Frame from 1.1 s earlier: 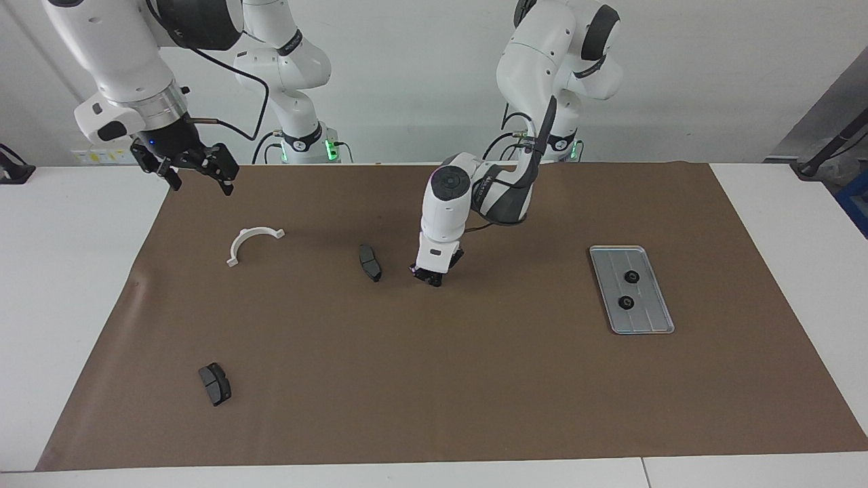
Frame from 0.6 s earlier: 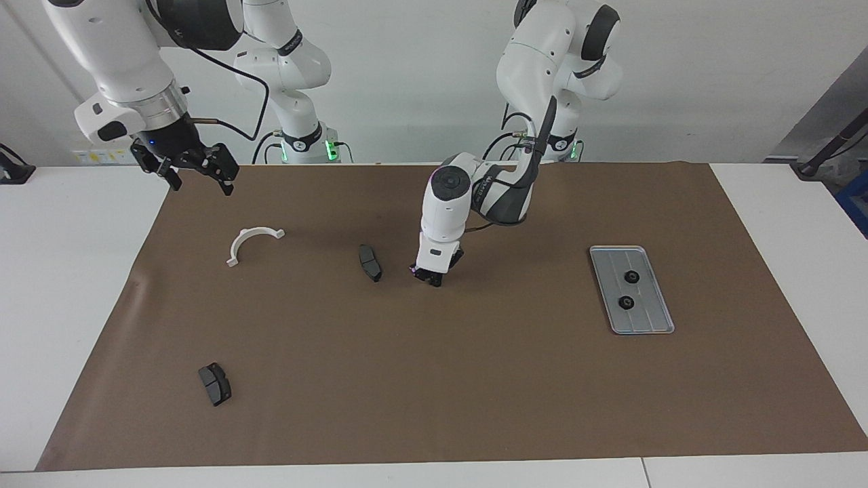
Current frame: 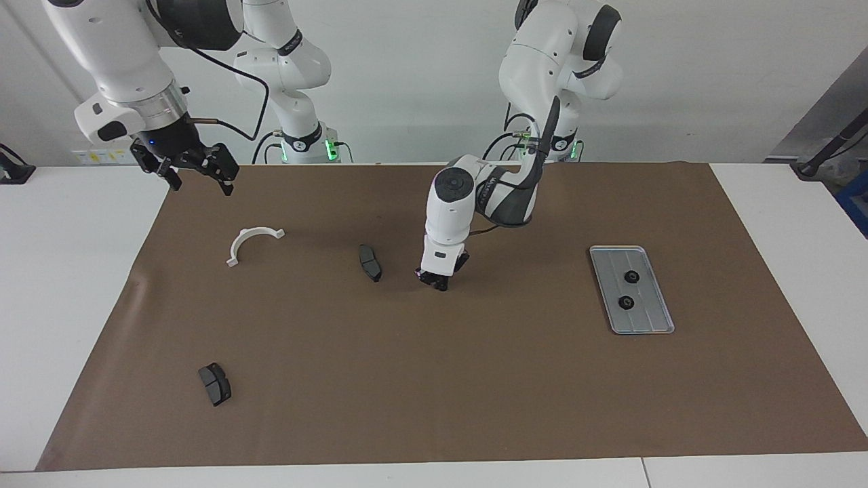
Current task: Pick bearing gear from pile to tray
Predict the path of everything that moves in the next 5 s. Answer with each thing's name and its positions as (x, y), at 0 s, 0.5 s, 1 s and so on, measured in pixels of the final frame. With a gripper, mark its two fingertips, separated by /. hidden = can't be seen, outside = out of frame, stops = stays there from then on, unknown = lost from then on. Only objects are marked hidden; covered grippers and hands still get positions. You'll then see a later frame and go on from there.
small black bearing gear: (434, 286) (475, 309) (529, 319) (567, 323) (615, 321) (651, 310) stops
robot's left gripper: (435, 287)/(442, 284) (478, 310)/(486, 306) (534, 318)/(542, 315) (572, 322)/(581, 321) (619, 319)/(628, 319) (655, 310)/(664, 310) (652, 304)/(661, 305) (649, 303)/(666, 304) (659, 287)/(677, 288) (681, 217)/(706, 219) (679, 181)/(729, 185)

